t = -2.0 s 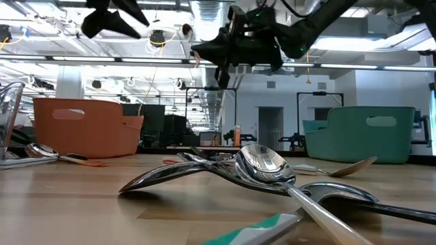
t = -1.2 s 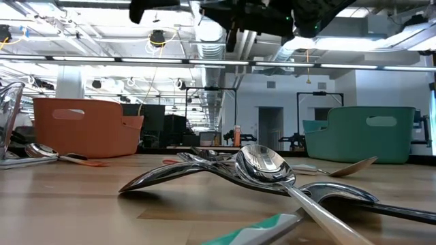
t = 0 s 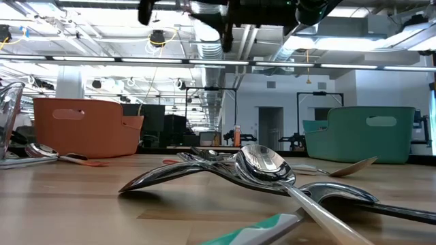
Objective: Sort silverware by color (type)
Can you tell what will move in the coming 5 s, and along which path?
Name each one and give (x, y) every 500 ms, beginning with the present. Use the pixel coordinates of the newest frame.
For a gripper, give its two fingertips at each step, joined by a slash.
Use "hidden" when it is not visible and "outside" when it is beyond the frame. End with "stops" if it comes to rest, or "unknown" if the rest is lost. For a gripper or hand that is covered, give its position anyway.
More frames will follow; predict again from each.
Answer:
orange-handled spoon: (183, 8) (44, 15) (3, 51) hidden hidden hidden hidden hidden hidden hidden hidden
metal fork: (235, 155) (235, 155) (235, 155) (235, 155) (235, 155) (235, 155) (235, 155) (235, 155) (235, 155) (261, 129) (297, 95)
robot's left gripper: outside (71, 28)/(71, 28) outside outside outside (127, 33)/(135, 20) (156, 50)/(164, 40) (137, 61)/(145, 52) (142, 74)/(149, 68) (153, 75)/(159, 69) (168, 86)/(174, 80)
robot's right gripper: (191, 3)/(191, 20) (228, 38)/(232, 52) (235, 44)/(236, 55) (246, 62)/(248, 69) (262, 83)/(267, 91) (284, 106)/(289, 112) (261, 109)/(266, 113) (241, 140)/(246, 142) (246, 159)/(251, 159) (249, 128)/(249, 129) (289, 84)/(290, 84)

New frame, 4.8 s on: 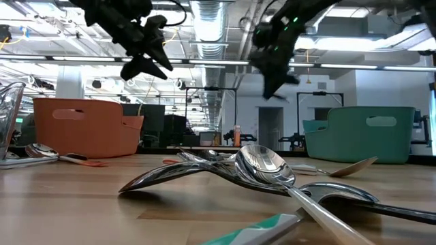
metal fork: (272, 96) (334, 94) hidden hidden hidden hidden hidden hidden hidden hidden hidden
metal fork: (213, 157) (213, 157) (213, 157) (213, 157) (213, 157) (213, 157) (213, 157) (213, 157) (215, 157) (219, 156) (232, 156)
robot's left gripper: (167, 78)/(172, 71) (168, 87)/(173, 81) (176, 79)/(181, 74) (174, 79)/(178, 73) (176, 70)/(178, 63) (164, 66)/(165, 61) (145, 78)/(146, 73) (143, 80)/(145, 76) (147, 78)/(150, 74) (147, 78)/(150, 74) (153, 77)/(157, 73)
robot's right gripper: (267, 97)/(268, 97) (326, 96)/(326, 96) (347, 123)/(353, 124) (317, 105)/(330, 109) (268, 82)/(279, 89) (239, 88)/(249, 94) (211, 117)/(220, 120) (219, 145)/(224, 146) (234, 148)/(233, 147) (256, 156)/(253, 156) (281, 159)/(280, 160)

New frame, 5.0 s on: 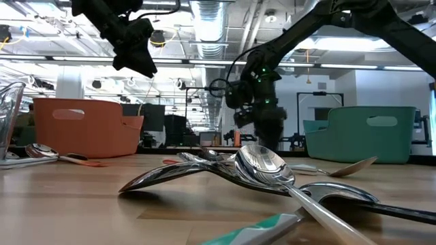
metal fork: (232, 156) (260, 157) (260, 157) (275, 158) (292, 159) (286, 158) (279, 156) (307, 89) (349, 112) hidden hidden
robot's left gripper: (153, 77)/(157, 73) (171, 89)/(174, 85) (191, 73)/(195, 69) (203, 29)/(205, 21) (205, 37)/(206, 29) (201, 29)/(203, 21) (197, 33)/(199, 26) (193, 20)/(194, 12) (184, 54)/(187, 48) (184, 59)/(189, 52) (190, 54)/(194, 47)
robot's right gripper: (281, 159)/(280, 160) (290, 149)/(291, 151) (276, 145)/(280, 147) (283, 171)/(287, 171) (305, 142)/(308, 142) (309, 173)/(311, 171) (287, 153)/(287, 153) (303, 90)/(303, 90) (350, 111)/(351, 111) (314, 100)/(323, 101) (263, 125)/(267, 126)

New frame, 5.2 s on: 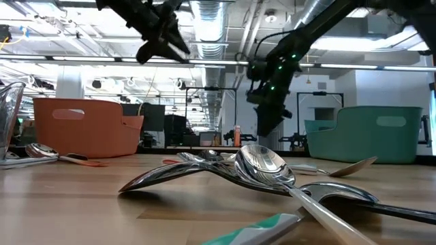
small metal spoon: hidden hidden hidden hidden hidden hidden (254, 112) (224, 45) (216, 26) (195, 27) (160, 59)
robot's left gripper: (183, 62)/(188, 56) (173, 72)/(179, 66) (169, 74)/(175, 69) (184, 59)/(190, 53) (182, 61)/(189, 55) (176, 68)/(183, 62) (184, 58)/(191, 52) (200, 29)/(205, 16) (204, 18)/(207, 7) (209, 13)/(209, 11) (169, 54)/(169, 53)
robot's right gripper: (259, 136)/(264, 137) (260, 152)/(265, 153) (269, 161)/(270, 162) (257, 119)/(258, 119) (258, 145)/(262, 147) (269, 162)/(271, 162) (249, 113)/(249, 113) (223, 42)/(223, 42) (212, 24)/(212, 25) (210, 21)/(210, 21) (214, 24)/(216, 31)

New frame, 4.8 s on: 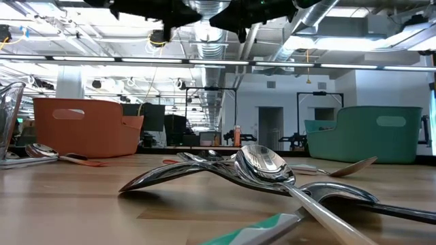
small metal spoon: (181, 29) (130, 80) (99, 92) hidden hidden hidden hidden hidden hidden hidden hidden
robot's left gripper: (200, 19)/(200, 19) (127, 82)/(127, 81) (99, 93)/(104, 93) (112, 84)/(122, 82) (164, 36)/(168, 27) (160, 39)/(164, 30) (152, 24)/(154, 11) (133, 26)/(135, 13) (129, 32)/(131, 21) (132, 36)/(135, 26) (130, 36)/(133, 25)
robot's right gripper: (211, 21)/(211, 25) (214, 33)/(215, 39) (235, 40)/(238, 47) (245, 48)/(247, 54) (310, 54)/(314, 61) (404, 50)/(413, 58) outside outside outside outside outside

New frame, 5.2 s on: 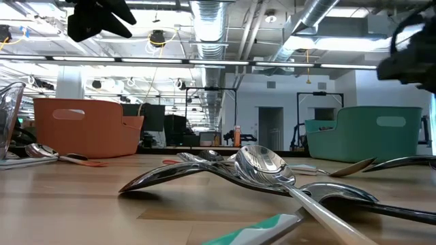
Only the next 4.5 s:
white-handled spoon: hidden hidden hidden hidden (375, 116) (326, 82) (266, 39) (218, 5) hidden hidden
large dark metal fork: (414, 163) (413, 165) (413, 166) (404, 166) (395, 166) stops
spoon with white and teal handle: (330, 169) (330, 169) (330, 169) (325, 169) (321, 169) stops
robot's left gripper: (130, 36)/(134, 25) (131, 36)/(135, 26) (126, 44)/(130, 35) (126, 49)/(130, 42) (141, 33)/(143, 25) (181, 4)/outside outside outside outside outside
robot's right gripper: outside outside outside outside (367, 113)/(368, 113) (271, 37)/(272, 38) outside outside outside outside

